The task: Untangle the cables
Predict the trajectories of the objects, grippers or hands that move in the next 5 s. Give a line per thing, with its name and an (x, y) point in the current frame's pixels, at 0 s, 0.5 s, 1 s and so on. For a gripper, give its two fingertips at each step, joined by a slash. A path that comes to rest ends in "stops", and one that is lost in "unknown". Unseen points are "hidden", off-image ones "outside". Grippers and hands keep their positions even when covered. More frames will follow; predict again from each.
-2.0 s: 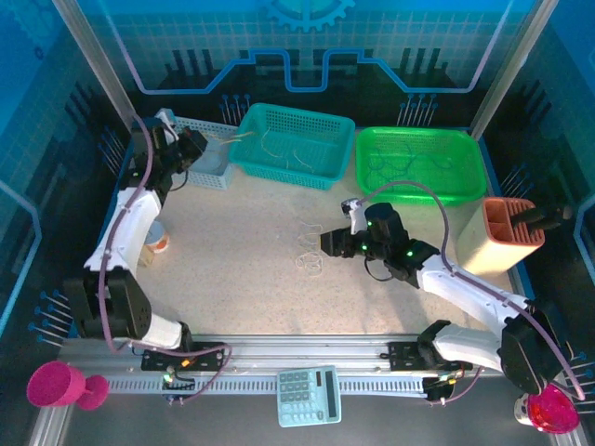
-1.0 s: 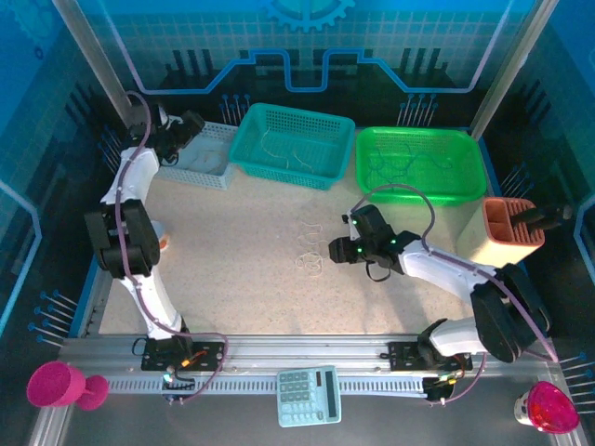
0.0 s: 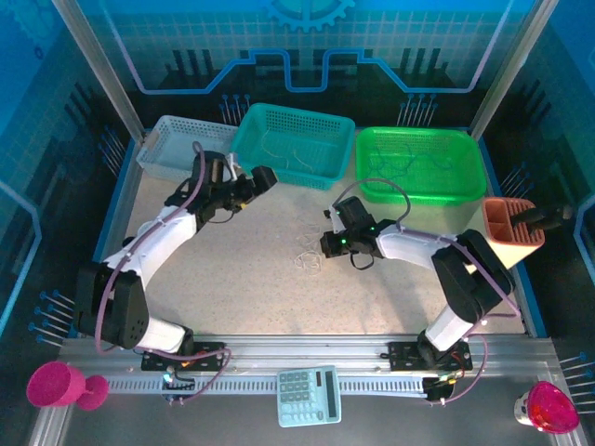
thin white cable: (311, 235) (305, 234) (305, 234) (305, 234) (305, 234) (307, 233) (304, 199) (303, 176) (306, 153) (309, 128) (309, 120)
robot's left gripper: (254, 195)/(275, 180) (279, 219)/(300, 205) (286, 230)/(307, 214) (286, 233)/(303, 214) (290, 234)/(302, 218) (293, 226)/(293, 226) (277, 159)/(277, 159) (264, 102)/(264, 102) (296, 65)/(296, 64) (297, 34)/(297, 34) (297, 53)/(297, 53)
robot's right gripper: (323, 246)/(324, 246) (323, 235)/(323, 235) (323, 235)/(324, 235) (323, 236)/(324, 235) (323, 236)/(324, 236) (324, 232)/(324, 232) (333, 235)/(334, 235) (334, 238)/(335, 238) (323, 232)/(331, 231) (328, 233)/(340, 231) (343, 235)/(355, 234)

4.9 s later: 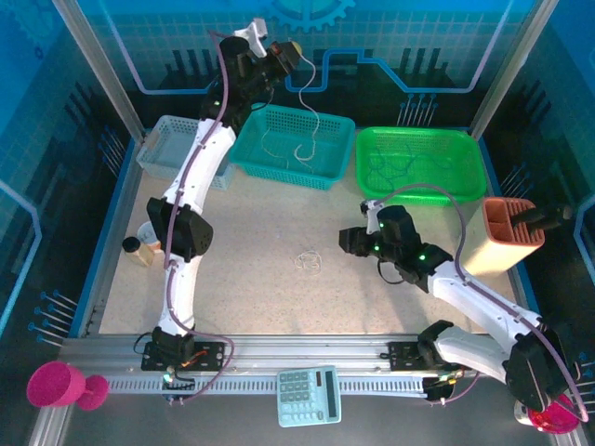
thin white cable: (309, 113) (310, 148) (315, 154) stops
looped white cable: (309, 262) (309, 262) (309, 262) (309, 262) (310, 260) (324, 215) (322, 211) (328, 209) (331, 206) (329, 201) (330, 194)
robot's left gripper: (297, 48)/(297, 48) (290, 120)/(302, 113) (262, 105)/(284, 91) (255, 185)/(274, 168) (254, 190)/(270, 172) (270, 195)/(284, 178) (298, 196)/(308, 185) (326, 215)/(326, 215) (327, 229)/(327, 229) (324, 235)/(325, 234) (303, 228)/(314, 222)
robot's right gripper: (341, 234)/(354, 232) (342, 237)/(355, 235) (333, 249)/(348, 246) (310, 254)/(324, 251) (311, 249)/(312, 249) (329, 206)/(330, 206) (327, 202)/(328, 202) (331, 189)/(331, 189) (336, 171)/(337, 171) (340, 165)/(340, 165) (342, 163)/(343, 163)

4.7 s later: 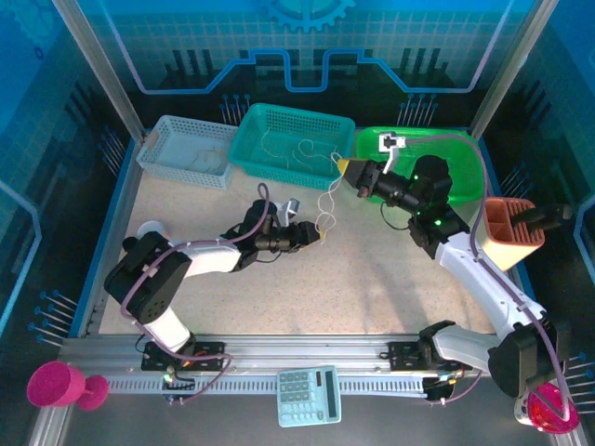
looped white cable: (328, 199) (331, 191) (333, 184) (322, 187) (308, 190) (309, 195) (310, 196) (313, 177) (307, 171) (300, 164) (299, 163)
robot's left gripper: (316, 238)/(323, 234) (294, 226)/(310, 221) (291, 209)/(307, 213) (296, 194)/(309, 207) (297, 190)/(308, 203) (302, 193)/(307, 201) (305, 195)/(305, 196) (309, 167)/(310, 167) (304, 161)/(305, 161) (296, 156)/(296, 156) (295, 156)/(295, 156)
robot's right gripper: (340, 162)/(340, 162) (344, 161)/(344, 161) (342, 165)/(343, 165) (332, 165)/(333, 165) (315, 172)/(315, 172) (311, 175)/(311, 175) (312, 171)/(315, 170) (333, 190)/(345, 189) (336, 200)/(349, 199) (308, 199)/(322, 196) (298, 185)/(306, 184)

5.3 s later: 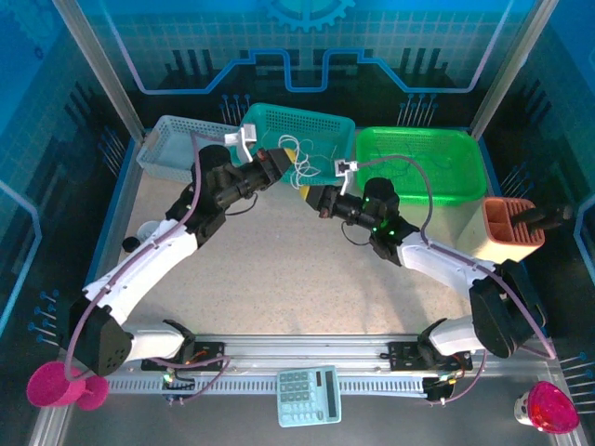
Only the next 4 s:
looped white cable: (298, 163) (306, 147) (306, 142) (288, 107) (276, 94) (284, 130) (284, 152) stops
robot's left gripper: (293, 153)/(293, 153) (259, 100)/(259, 100) (253, 88)/(253, 88) (272, 39)/(272, 39) (280, 54)/(281, 54) (286, 85)/(287, 84) (267, 102)/(293, 93) (235, 130)/(268, 130) (191, 199)/(225, 198)
robot's right gripper: (302, 189)/(303, 189) (360, 204)/(361, 204) (371, 206)/(371, 207) (348, 168)/(367, 173) (362, 170)/(381, 175) (365, 178)/(384, 182) (369, 181)/(390, 185) (382, 191)/(413, 196) (395, 198)/(430, 202)

